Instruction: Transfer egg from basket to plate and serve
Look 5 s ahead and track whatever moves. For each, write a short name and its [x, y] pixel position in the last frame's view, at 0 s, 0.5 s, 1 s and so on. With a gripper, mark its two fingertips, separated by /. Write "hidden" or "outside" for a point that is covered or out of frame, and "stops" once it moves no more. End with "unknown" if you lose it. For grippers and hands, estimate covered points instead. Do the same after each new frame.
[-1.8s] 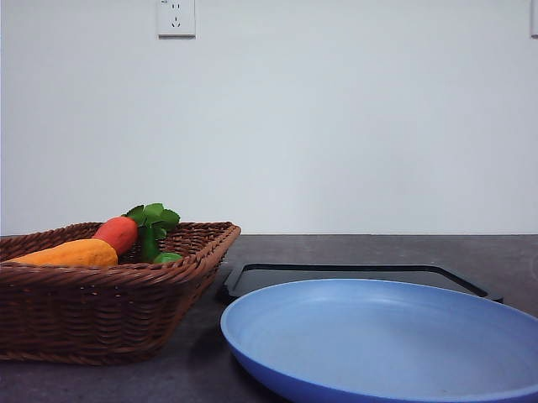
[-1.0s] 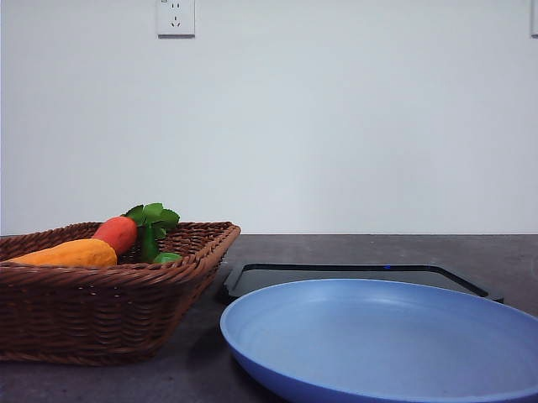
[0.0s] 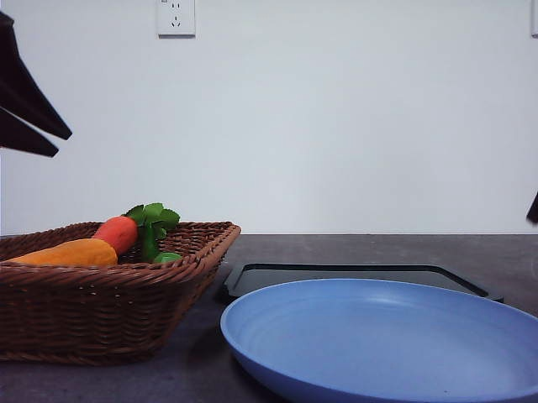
blue plate: [390, 344] [390, 344] [378, 343] [404, 290] [430, 237] [435, 227] [435, 228] [435, 228] [435, 230] [414, 238] [396, 246]
brown egg: hidden hidden hidden hidden hidden hidden hidden hidden [171, 155] [268, 138] [360, 139]
robot's left gripper: [53, 153]/[71, 128] [56, 151]/[76, 122] [56, 151]/[77, 122] [86, 144]/[111, 109] [143, 196]/[164, 180] [141, 289]/[159, 285] [144, 314]/[160, 314] [134, 323]/[141, 325] [150, 243]/[156, 241] [345, 62]/[355, 44] [410, 198]/[427, 192]
robot's right gripper: [521, 217]/outside [485, 315]/[513, 336] [483, 339]/[483, 339] outside outside outside outside outside outside outside [515, 240]/[515, 240]

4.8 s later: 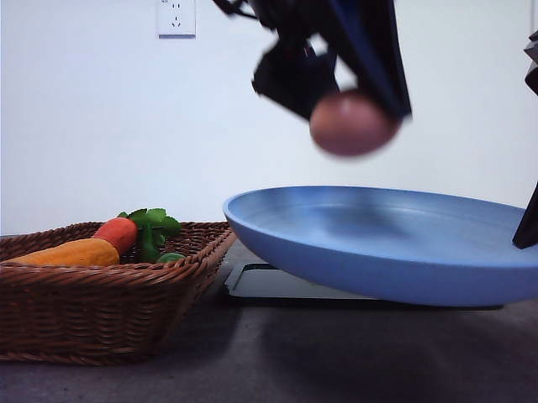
blue plate: [395, 245] [397, 248] [398, 250] [383, 257] [368, 265] [360, 269] stops
brown egg: [356, 123] [369, 173] [382, 219] [361, 237] [340, 255] [328, 265] stops
robot's left gripper: [395, 132]/[411, 120] [405, 234]/[446, 224] [374, 116]/[414, 86] outside outside outside outside [93, 11]/[93, 11] [21, 100]/[21, 100] [16, 113]/[16, 113] outside
robot's right gripper: [514, 240]/[514, 240] [518, 242]/[518, 242] [518, 247]/[518, 247] [456, 257]/[456, 257] [426, 273]/[426, 273] [426, 260]/[444, 270] [455, 150]/[455, 150] [464, 72]/[464, 72] [501, 132]/[501, 132] stops

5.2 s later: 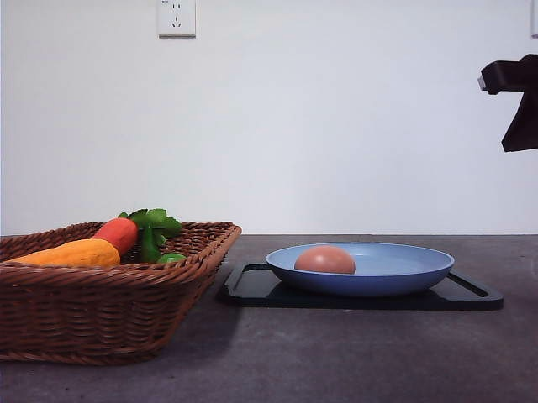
robot's right gripper: [502, 135]/[502, 135] [502, 135]/[502, 135] [502, 135]/[502, 135] [503, 135]/[503, 135] outside outside outside stops

